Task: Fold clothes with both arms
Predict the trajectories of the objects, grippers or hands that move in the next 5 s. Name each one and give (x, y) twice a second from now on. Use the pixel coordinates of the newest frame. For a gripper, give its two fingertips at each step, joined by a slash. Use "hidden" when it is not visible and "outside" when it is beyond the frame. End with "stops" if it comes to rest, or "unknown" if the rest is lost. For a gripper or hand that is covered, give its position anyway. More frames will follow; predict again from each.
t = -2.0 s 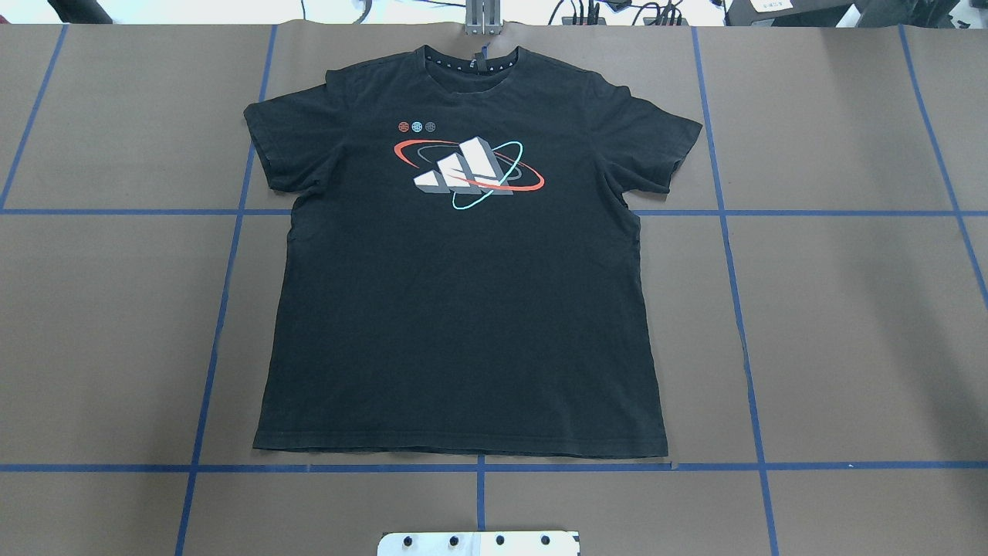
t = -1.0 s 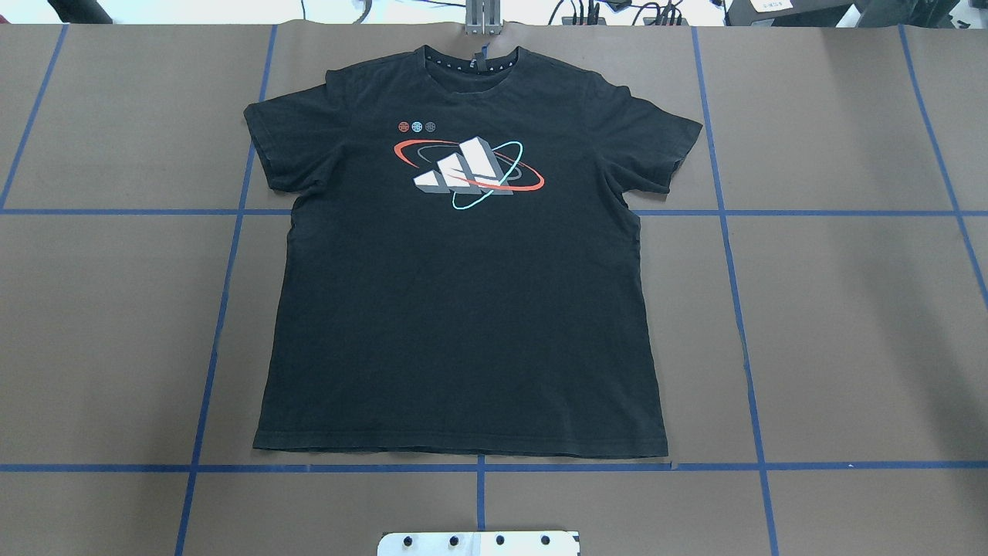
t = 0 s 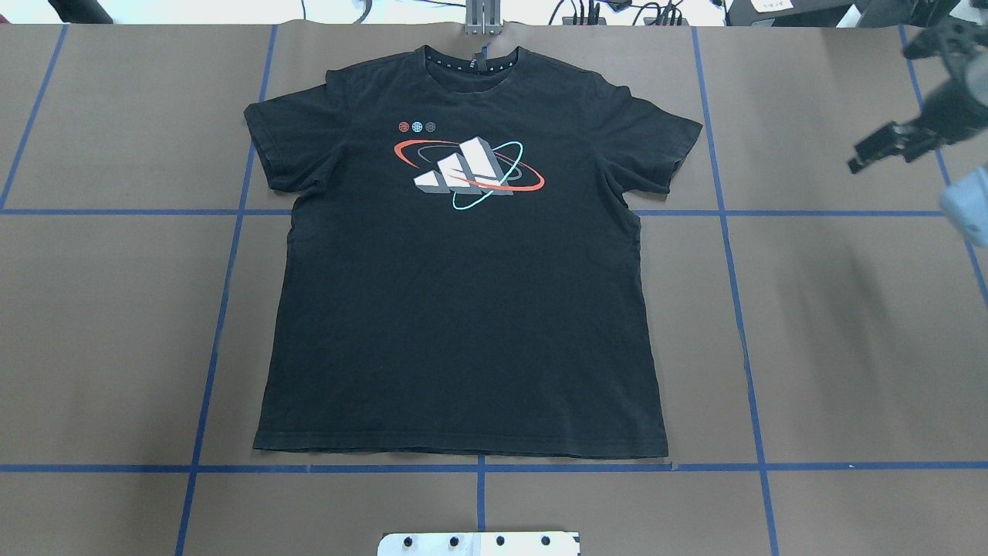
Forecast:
robot's right gripper: (851, 169)/(902, 159) (728, 134)/(774, 137) (689, 129)/(735, 136) (688, 124)/(728, 130) (685, 128)/(721, 132) (692, 131)/(711, 133) (695, 125)/(695, 125) (646, 115)/(646, 115) (565, 119)/(565, 119) (543, 117)/(543, 117) (524, 121)/(537, 124)

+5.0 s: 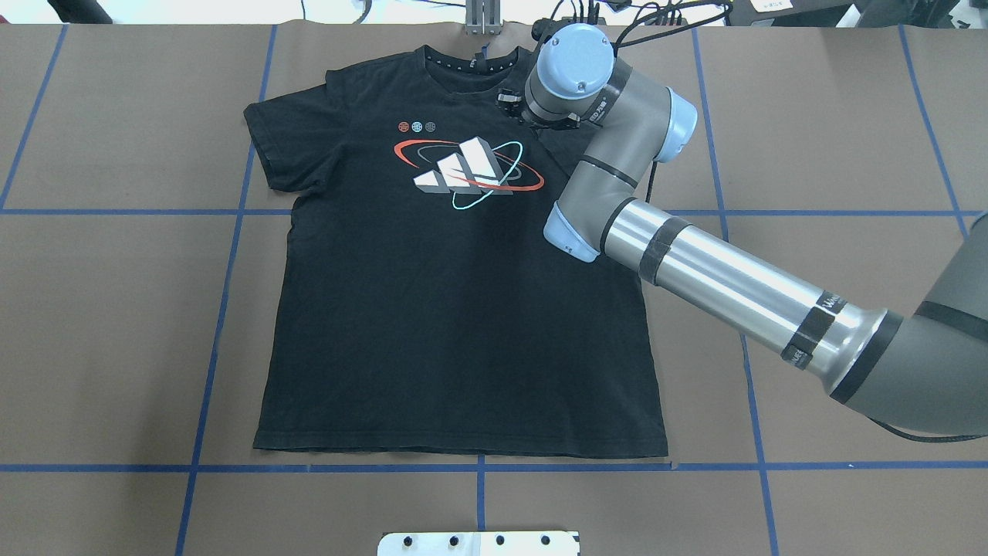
robot's left gripper: outside outside (93, 139)/(135, 153) (176, 118)/(217, 132) (213, 119)/(250, 128) (229, 120)/(251, 124) (235, 114)/(257, 117) (239, 111)/(260, 114) (246, 115)/(264, 117) (260, 107)/(260, 108) (304, 113)/(304, 113)
robot's right gripper: (522, 120)/(536, 124) (504, 123)/(554, 139) (550, 163)/(604, 182) (582, 182)/(636, 201) (582, 187)/(637, 205) stops

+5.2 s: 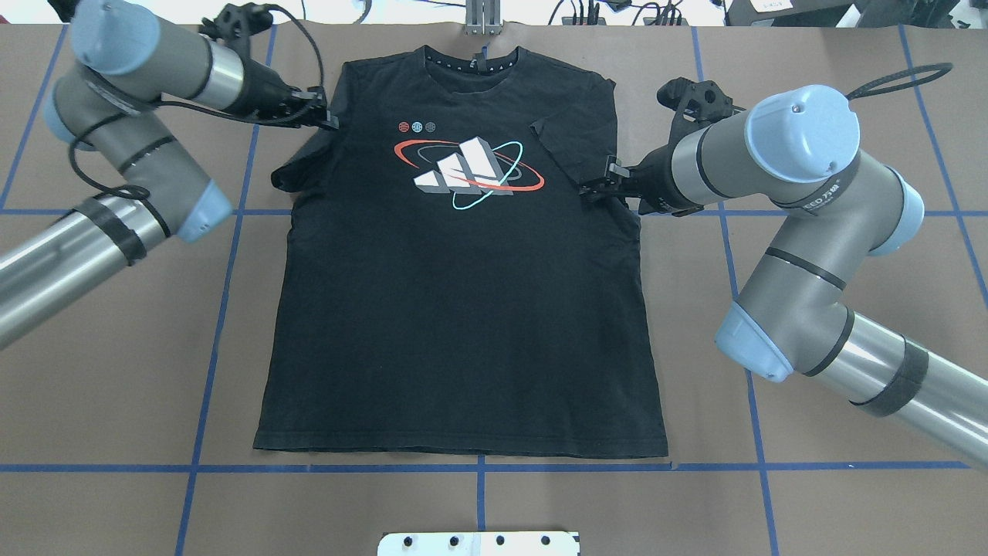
robot's left gripper: (337, 125)/(337, 125) (381, 129)/(381, 129) (378, 120)/(390, 117) (352, 127)/(392, 118) (314, 172)/(354, 160) (297, 209)/(337, 195) stops
robot's right gripper: (584, 190)/(638, 207) (588, 191)/(642, 208) (588, 191)/(642, 208) (592, 208)/(645, 228) (622, 354)/(675, 379) (630, 434)/(683, 462) (643, 441)/(693, 472) (642, 443)/(688, 472) (639, 444)/(683, 471) (640, 444)/(682, 470) (649, 449)/(672, 463)

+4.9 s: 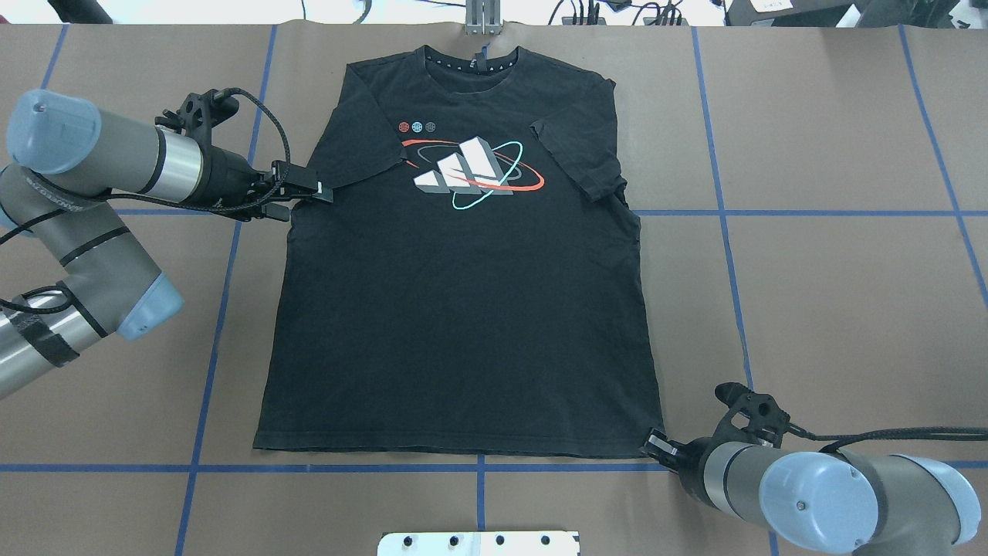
black t-shirt: (466, 263) (466, 263) (466, 263) (469, 265) (476, 272) (479, 275) (480, 276) (480, 276) stops
robot's left gripper: (292, 214)/(332, 199) (293, 214)/(333, 198) (290, 215)/(330, 196) (263, 314)/(304, 290) (231, 387)/(279, 364) (257, 432)/(309, 407) (260, 454)/(309, 432) (260, 459)/(303, 439) (266, 462)/(298, 446) (269, 467)/(295, 453) (281, 470)/(282, 470)
robot's right gripper: (645, 446)/(678, 467) (660, 454)/(661, 455) (663, 451)/(664, 452) (671, 459)/(672, 460) (687, 467)/(687, 468) stops

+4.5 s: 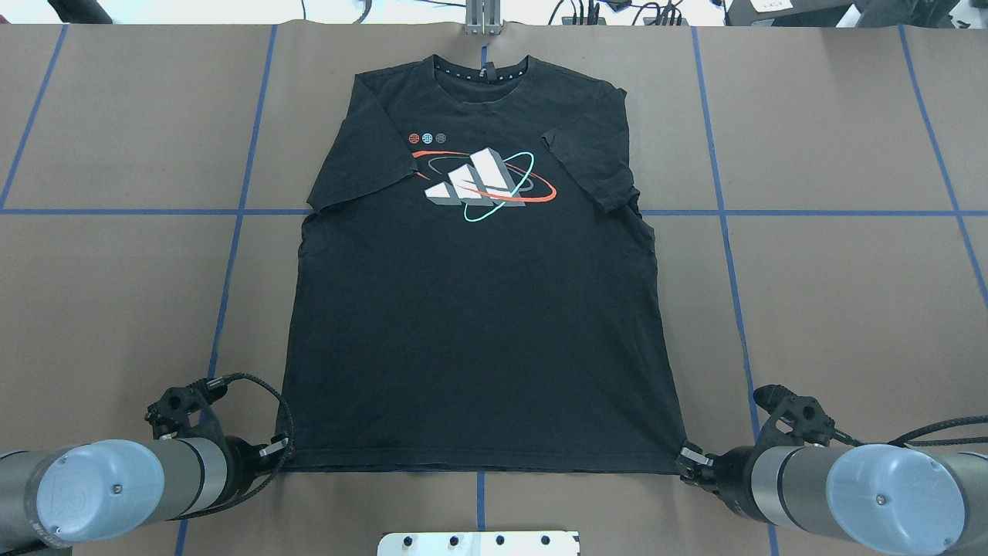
black t-shirt: (480, 276) (479, 283) (479, 290) (483, 309) (485, 298) (482, 268) (483, 223) (483, 200) (481, 194) stops
robot's left gripper: (268, 466)/(295, 452) (281, 470)/(282, 469) (273, 487)/(274, 487) (279, 510)/(280, 510) (299, 488)/(300, 487) (304, 364)/(305, 363) (276, 217)/(277, 216) (261, 135)/(262, 135) (292, 110)/(293, 110) (304, 94)/(305, 93) (298, 92)/(307, 88)
robot's right gripper: (686, 474)/(687, 475) (685, 474)/(686, 475) (684, 489)/(685, 489) (698, 523)/(698, 523) (688, 489)/(688, 490) (663, 367)/(664, 367) (693, 225)/(693, 225) (709, 152)/(710, 152) (679, 129)/(679, 130) (670, 127)/(670, 127) (655, 113)/(670, 119)

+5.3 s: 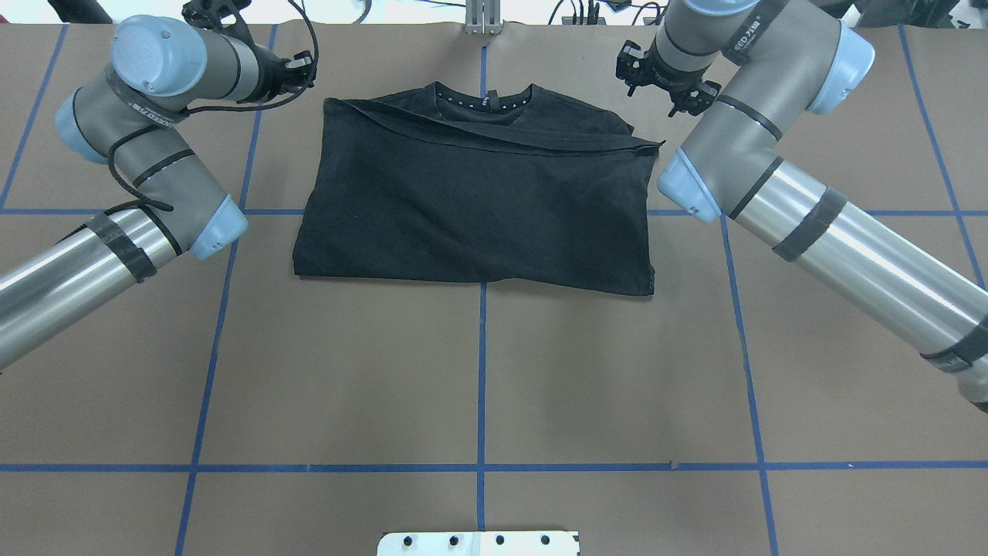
black t-shirt: (479, 191) (479, 191) (479, 191) (479, 191) (479, 191) (479, 191) (487, 197) (521, 242) (553, 320) (564, 349) (564, 350)
robot's left gripper: (298, 86)/(311, 81) (289, 70)/(310, 61) (283, 65)/(305, 55) (281, 68)/(303, 59) (281, 72)/(303, 63) (278, 75)/(300, 65) (278, 74)/(300, 65) (282, 69)/(304, 59) (289, 70)/(311, 60) (308, 86)/(329, 73) (331, 162)/(355, 148)
robot's right gripper: (634, 97)/(670, 115) (621, 169)/(668, 202) (614, 223)/(661, 254) (614, 245)/(659, 272) (623, 260)/(661, 282) (637, 271)/(642, 274) (651, 277)/(652, 278) (680, 327)/(681, 328) (657, 484)/(659, 485) outside (634, 396)/(694, 435)

